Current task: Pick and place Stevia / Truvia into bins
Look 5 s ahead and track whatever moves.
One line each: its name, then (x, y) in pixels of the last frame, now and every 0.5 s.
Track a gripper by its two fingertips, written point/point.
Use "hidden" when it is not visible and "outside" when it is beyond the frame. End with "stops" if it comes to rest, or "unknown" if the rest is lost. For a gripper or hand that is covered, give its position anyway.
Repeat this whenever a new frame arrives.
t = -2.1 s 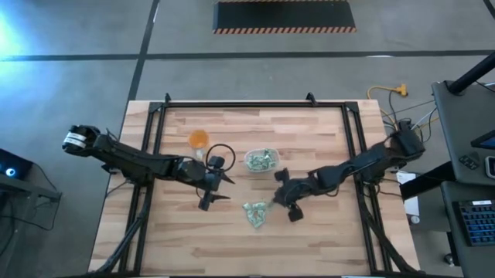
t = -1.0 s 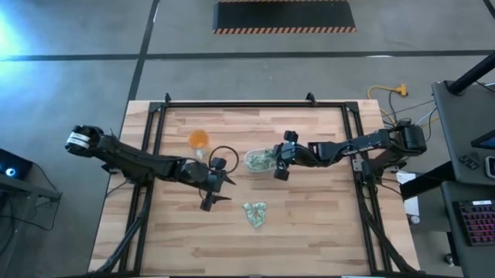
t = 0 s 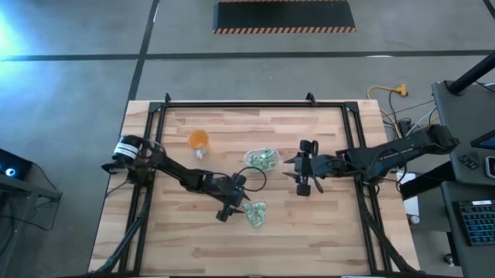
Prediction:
green sweetener packet: (248, 208) (249, 208) (251, 196) (257, 173) (264, 161) stops
green sweetener packet: (260, 206) (260, 206) (260, 206) (260, 206) (260, 206) (260, 206) (260, 206) (260, 206) (260, 206) (262, 186) (264, 161)
robot's left gripper: (250, 201)/(245, 212) (250, 203)/(247, 210) (247, 199)/(247, 200) (254, 161)/(254, 161) (261, 157)/(261, 158) (259, 152)/(260, 162) (254, 160)/(253, 173) (239, 189)/(235, 202) (237, 189)/(233, 202) stops
robot's right gripper: (283, 172)/(284, 163) (284, 173)/(284, 164) (284, 173)/(284, 165) (283, 176)/(284, 167) (283, 176)/(284, 167) (283, 176)/(284, 167) (276, 198)/(274, 189) (265, 209)/(262, 202) (264, 209)/(262, 204) (264, 198)/(264, 198) (265, 159)/(265, 159)

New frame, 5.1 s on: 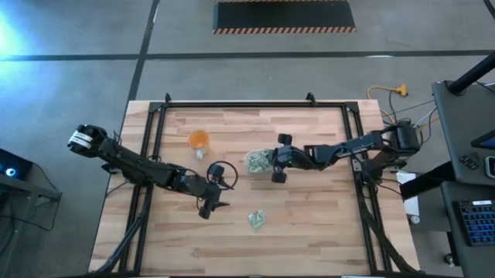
green sweetener packet: (254, 221) (254, 221) (254, 221) (254, 221) (255, 221) (257, 197) (258, 173) (259, 163) stops
robot's left gripper: (234, 190)/(230, 203) (234, 193)/(229, 206) (250, 212)/(243, 224) (255, 214)/(250, 224) (252, 216)/(250, 218) (249, 204)/(249, 204) (255, 161)/(255, 161) (255, 159)/(256, 165) (248, 161)/(249, 175) (236, 180)/(234, 195) (233, 185)/(231, 200)
robot's right gripper: (266, 158)/(266, 157) (269, 160)/(270, 156) (273, 186)/(272, 178) (274, 196)/(272, 190) (274, 196)/(273, 190) (271, 213)/(269, 208) (268, 219)/(265, 214) (269, 219)/(266, 214) (264, 222)/(261, 216) (262, 218)/(258, 210) (261, 218)/(259, 212)

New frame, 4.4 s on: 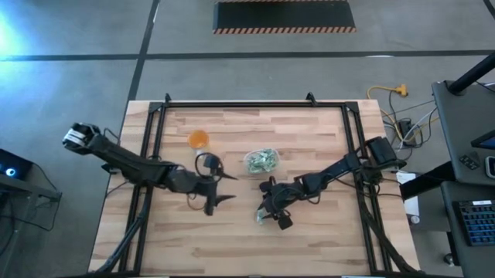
green sweetener packet: (261, 217) (261, 215) (261, 214) (261, 186) (259, 159) stops
robot's left gripper: (238, 177)/(236, 192) (233, 185)/(231, 200) (233, 185)/(231, 200) (230, 175)/(230, 189) (230, 173)/(230, 187) (230, 172)/(230, 187) (229, 167)/(231, 181) (209, 148)/(211, 164) (190, 139)/(194, 153) (187, 140)/(191, 154) (192, 145)/(195, 158)
robot's right gripper: (261, 218)/(258, 210) (262, 218)/(259, 211) (261, 214)/(260, 213) (260, 179)/(260, 178) (260, 160)/(260, 159) (262, 161)/(262, 160) (265, 160)/(267, 152) (281, 164)/(280, 154) (308, 164)/(307, 154) (317, 166)/(317, 156) (314, 170)/(313, 161)

